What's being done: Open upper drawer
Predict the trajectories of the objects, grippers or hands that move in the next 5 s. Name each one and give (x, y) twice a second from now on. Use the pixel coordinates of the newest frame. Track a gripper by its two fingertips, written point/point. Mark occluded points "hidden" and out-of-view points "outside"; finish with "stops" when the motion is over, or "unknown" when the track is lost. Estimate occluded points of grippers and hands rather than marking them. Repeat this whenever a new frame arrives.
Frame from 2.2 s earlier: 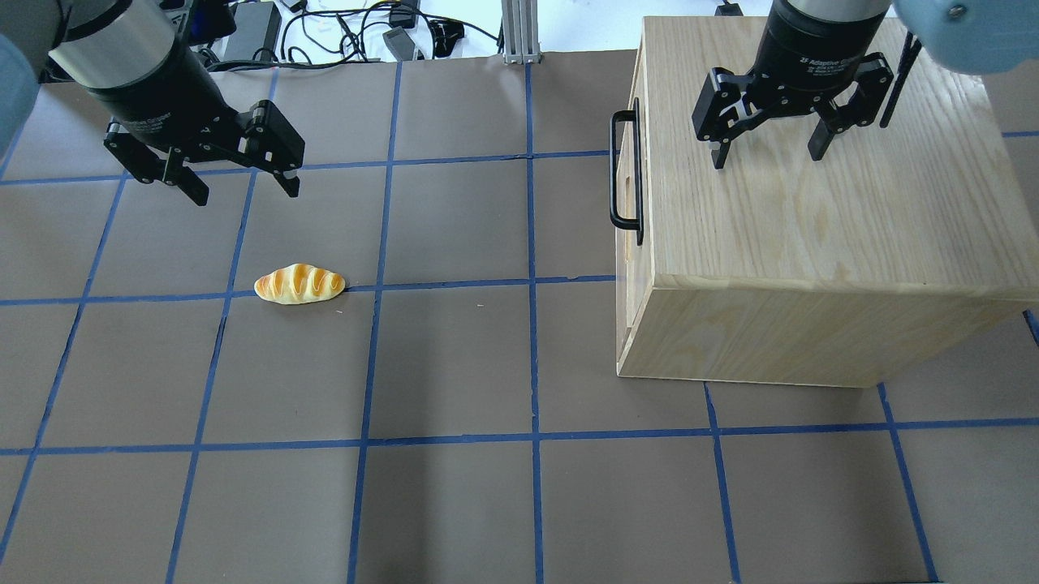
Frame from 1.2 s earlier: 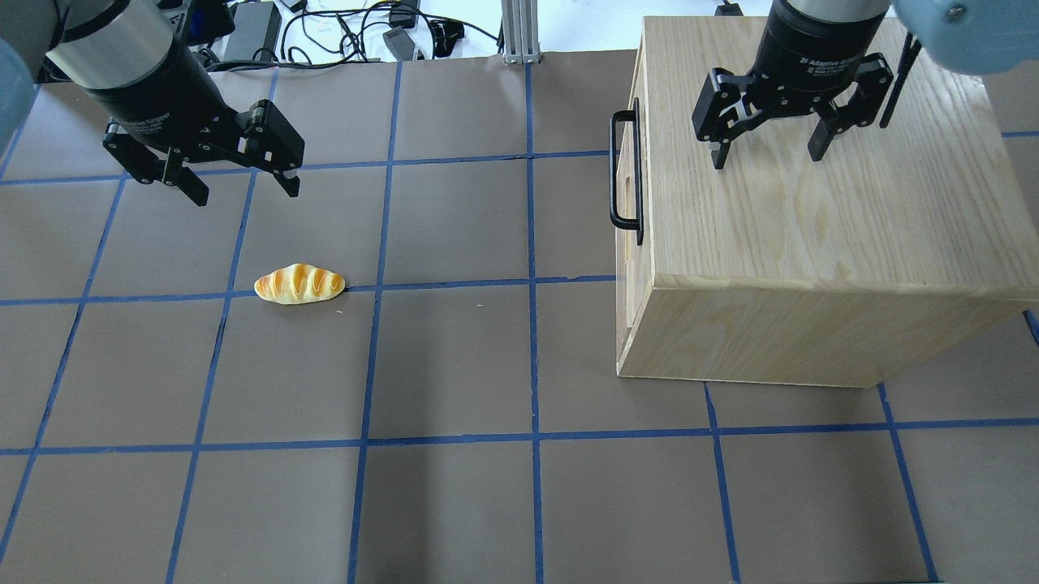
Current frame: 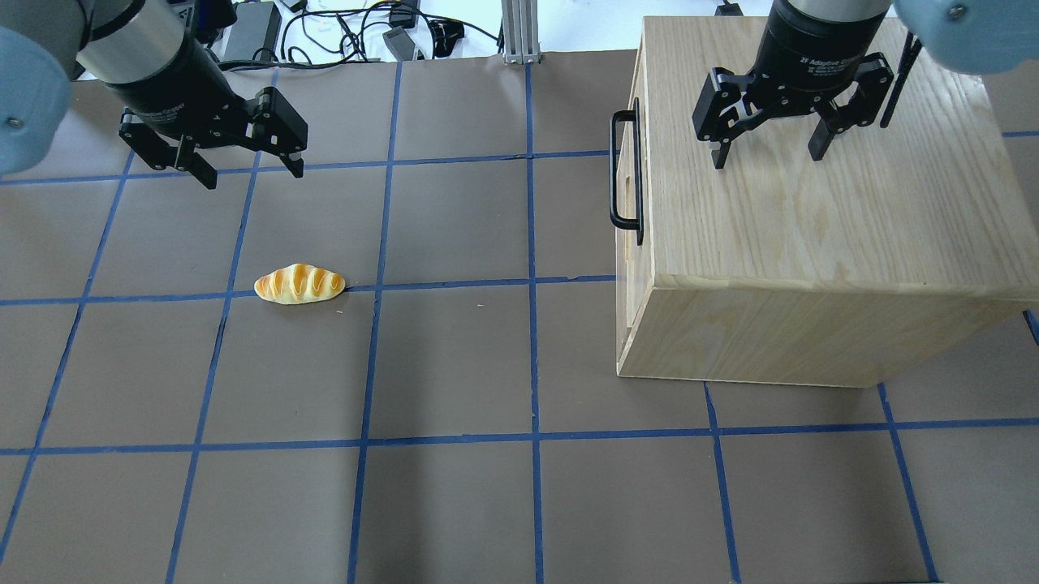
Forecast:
robot's left gripper: (217, 182)/(298, 171) (291, 169)/(366, 151) (382, 161)/(453, 136) (449, 165)/(517, 137) (506, 185)/(575, 157) (536, 196)/(604, 167) (545, 201)/(613, 172) (548, 207)/(615, 178) (553, 210)/(619, 180) stops

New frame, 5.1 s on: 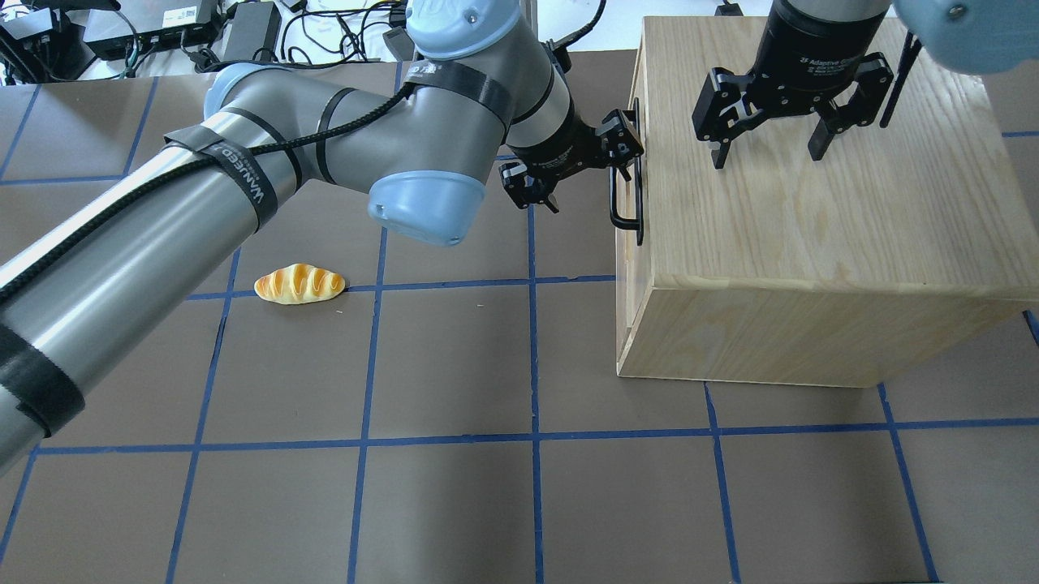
wooden upper drawer with black handle: (760, 182) (760, 182) (755, 182) (751, 182) (748, 182) (743, 182) (735, 181) (724, 180) (710, 180) (697, 180) (684, 178)
robot's left gripper: (558, 206)/(623, 177) (557, 204)/(622, 177) (549, 203)/(614, 176) (547, 200)/(611, 173) (548, 192)/(614, 164) (540, 191)/(605, 165) (531, 186)/(595, 159) (519, 179)/(583, 153) (507, 172)/(571, 147) (491, 166)/(555, 142) (479, 165)/(542, 141)

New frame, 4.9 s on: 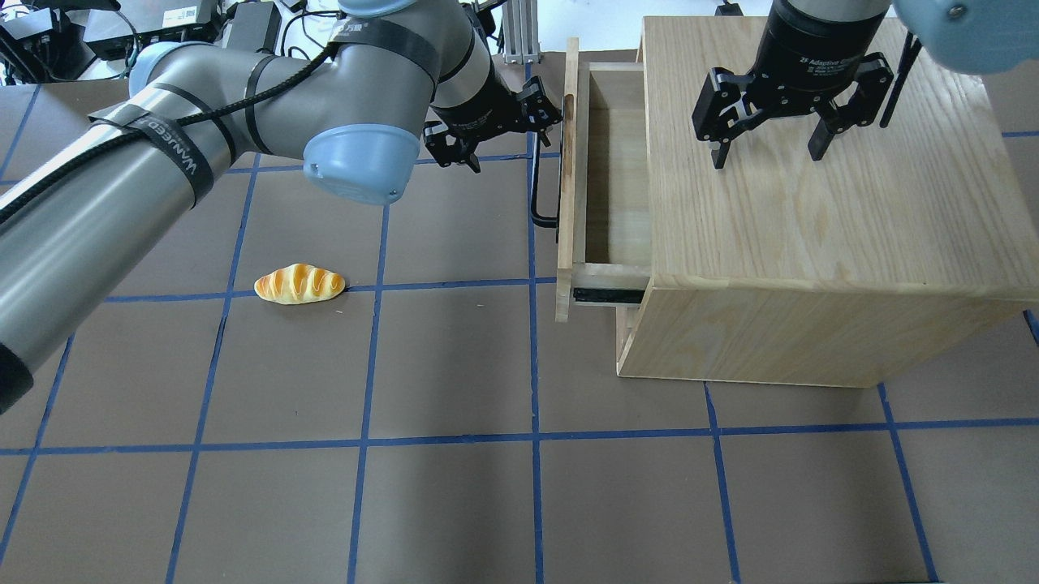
wooden upper drawer with black handle: (685, 178) (675, 178) (663, 178) (651, 177) (641, 177) stops
robot's left gripper: (480, 166)/(543, 141) (471, 165)/(535, 141) (459, 162)/(522, 139) (439, 156)/(502, 134) (435, 157)/(499, 136) (434, 156)/(498, 135) (433, 155)/(496, 134) (427, 152)/(491, 132) (361, 141)/(428, 122) (258, 141)/(334, 131) (212, 161)/(294, 155)

